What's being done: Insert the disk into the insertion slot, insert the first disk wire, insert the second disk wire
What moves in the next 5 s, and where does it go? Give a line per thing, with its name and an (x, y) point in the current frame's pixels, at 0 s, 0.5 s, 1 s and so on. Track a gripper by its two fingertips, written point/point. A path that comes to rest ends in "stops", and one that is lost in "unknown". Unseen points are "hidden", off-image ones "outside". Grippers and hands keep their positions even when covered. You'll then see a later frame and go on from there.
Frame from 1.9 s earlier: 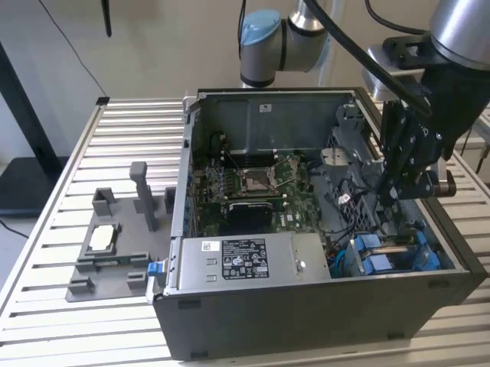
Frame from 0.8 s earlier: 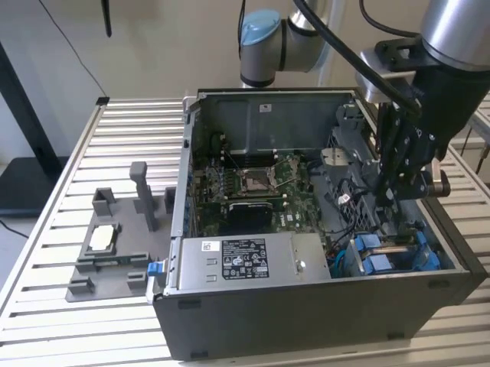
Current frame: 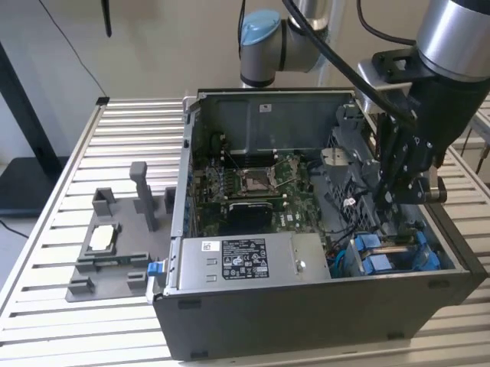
black disk cable with connector: (360, 196) (362, 199) (364, 202) (367, 205) (369, 209) (369, 210) stops
black two-finger gripper: (378, 206)/(375, 198) (381, 212)/(378, 205) (384, 219)/(381, 211) (387, 225)/(384, 218) (390, 232)/(387, 224) (389, 233)/(386, 225) (388, 233)/(385, 226) stops

